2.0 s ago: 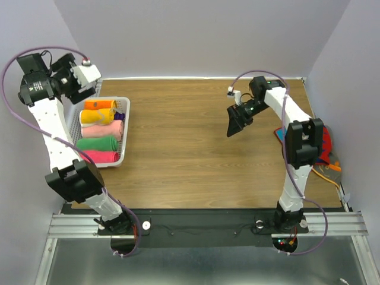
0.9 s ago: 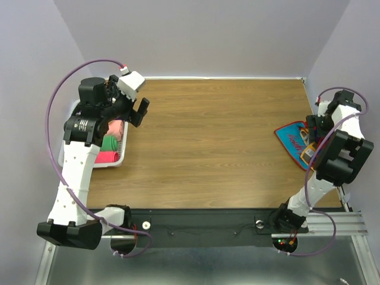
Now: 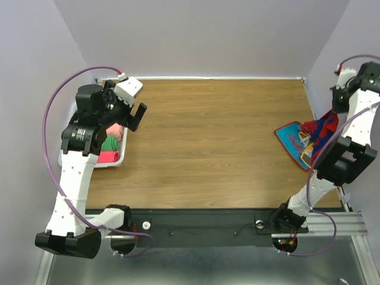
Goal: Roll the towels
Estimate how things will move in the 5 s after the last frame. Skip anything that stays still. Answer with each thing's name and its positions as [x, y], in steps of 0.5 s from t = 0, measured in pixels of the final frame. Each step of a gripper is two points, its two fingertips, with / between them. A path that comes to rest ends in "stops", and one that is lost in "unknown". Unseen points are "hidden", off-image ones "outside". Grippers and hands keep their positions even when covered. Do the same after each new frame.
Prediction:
red and blue patterned towel: [309, 140] [297, 114] [289, 85] [250, 119] [224, 136] [218, 140] [212, 152] [214, 143] [228, 151] [229, 157] [224, 157]
orange and grey towel: [323, 163] [311, 137] [288, 131] stops
robot's left gripper: [124, 99]/[143, 114] [126, 99]/[145, 113] [127, 94]/[147, 107] [134, 91]/[151, 104] [138, 91]/[155, 103] [153, 110]/[165, 122] [145, 117]/[156, 123] [159, 122]/[168, 132] [175, 137]/[183, 148] [187, 124]/[194, 129] [197, 128]/[204, 131]
robot's right gripper: [334, 112]/[334, 112] [321, 77]/[321, 77] [313, 51]/[313, 51] [263, 85]/[263, 85] [233, 87]/[233, 87] [224, 134]/[224, 134] [177, 154]/[177, 154] [216, 136]/[216, 136] [254, 156]/[254, 156] [255, 172]/[255, 172] [226, 184]/[226, 184]

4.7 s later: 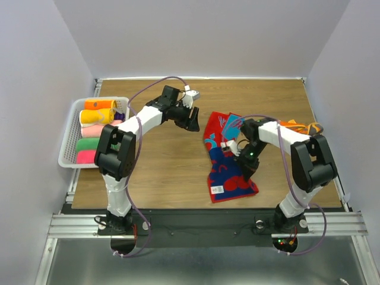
red and blue patterned towel: [228, 159] [221, 156] [213, 147] [208, 144] [207, 145] [205, 148] [206, 155] [208, 160] [204, 156] [204, 156] [208, 158]
robot's left gripper: [192, 126]/[200, 130] [202, 131]/[208, 133] [213, 119]/[213, 119] [163, 90]/[174, 93] [167, 150]/[176, 156] [174, 158]/[181, 163] [176, 151]/[177, 152] [182, 179]/[182, 181] [174, 163]/[175, 165] [159, 136]/[163, 143] [154, 136]/[161, 146]
robot's right gripper: [245, 180]/[245, 180] [212, 183]/[212, 183] [191, 163]/[191, 162] [203, 134]/[211, 128] [224, 133]/[230, 129] [225, 140]/[230, 136] [222, 152]/[225, 150] [226, 150]/[226, 150] [224, 156]/[224, 156] [227, 162]/[231, 159] [243, 143]/[249, 139]

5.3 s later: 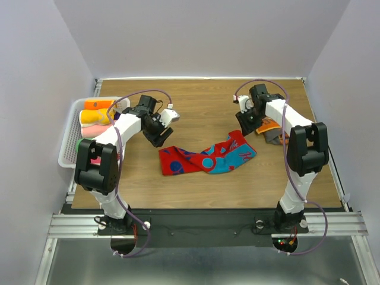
red and blue patterned towel: [208, 158] [208, 158] [208, 158] [208, 157] [208, 156] [208, 156] [204, 141] [203, 119] [204, 128] [203, 137] [201, 104]
robot's left gripper: [155, 136]/[162, 145] [155, 137]/[162, 147] [154, 137]/[162, 146] [151, 138]/[159, 147] [158, 146]/[164, 154] [163, 151]/[164, 152] [157, 138]/[157, 138] [146, 112]/[146, 112] [140, 118]/[140, 118] [148, 119]/[148, 119] [142, 89]/[142, 89]
robot's right gripper: [244, 135]/[249, 132] [244, 145]/[250, 142] [244, 145]/[246, 143] [244, 142]/[244, 142] [243, 137]/[243, 137] [243, 137]/[243, 137] [248, 124]/[248, 124] [262, 100]/[262, 100] [271, 100]/[271, 100] [259, 111]/[259, 111] [265, 78]/[265, 78]

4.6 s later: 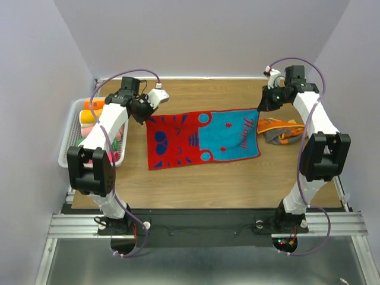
red and blue patterned towel: [202, 138] [201, 96] [202, 129] [202, 143] [202, 142] [203, 140] [205, 140] [205, 140] [203, 141] [200, 146] [204, 151]
robot's left gripper: [148, 118]/[148, 118] [140, 93]/[140, 93] [144, 157]/[144, 157] [142, 156]/[142, 156] [145, 132]/[145, 132] [146, 135]/[146, 135] [142, 127]/[148, 135] [148, 127]/[155, 133] [155, 136]/[162, 142] [156, 142]/[162, 148] [160, 144]/[165, 150]
robot's right gripper: [259, 108]/[259, 108] [265, 83]/[265, 83] [261, 140]/[261, 140] [264, 143]/[264, 143] [261, 128]/[261, 128] [259, 125]/[259, 125] [258, 121]/[267, 117] [260, 123]/[267, 121] [250, 145]/[252, 144] [245, 166]/[246, 164] [268, 134]/[273, 132]

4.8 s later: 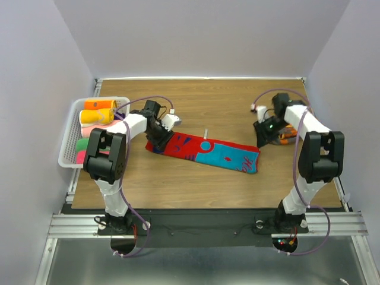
orange and grey towel: [288, 131] [288, 127] [288, 123] stops
robot's left gripper: [159, 144]/[165, 150] [160, 144]/[165, 150] [156, 130]/[163, 135] [154, 126]/[160, 129] [153, 124]/[159, 127] [155, 129]/[160, 132] [155, 128]/[160, 130] [157, 129]/[158, 129] [155, 128]/[155, 128] [152, 124]/[156, 126] [153, 130]/[158, 132]
robot's right gripper: [258, 148]/[261, 146] [267, 131]/[272, 130] [266, 125]/[273, 123] [262, 148]/[268, 147] [258, 152]/[263, 152] [258, 152]/[258, 152] stops

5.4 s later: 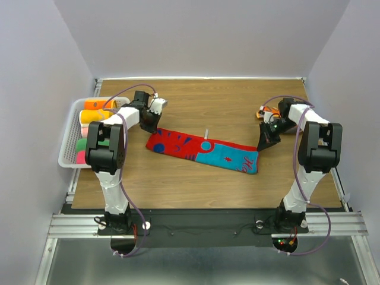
red and blue patterned towel: [203, 151] [201, 151] [201, 150] [201, 147] [200, 144] [203, 144] [203, 145] [200, 146] [195, 141] stops
robot's left gripper: [156, 132]/[156, 132] [154, 131]/[154, 131] [152, 131]/[152, 131] [151, 131]/[151, 131] [153, 124]/[153, 124] [153, 106]/[160, 109] [168, 132]/[173, 134] [176, 119]/[180, 120] [175, 114]/[181, 117] [188, 131]/[193, 133] [187, 134]/[192, 136]
robot's right gripper: [258, 150]/[258, 150] [258, 150]/[258, 150] [258, 148]/[258, 148] [258, 146]/[258, 146] [258, 149]/[258, 149] [258, 137]/[264, 136] [249, 145]/[249, 145] [240, 171]/[240, 171] [227, 168]/[229, 167] [220, 166]/[224, 166] [222, 175]/[226, 174]

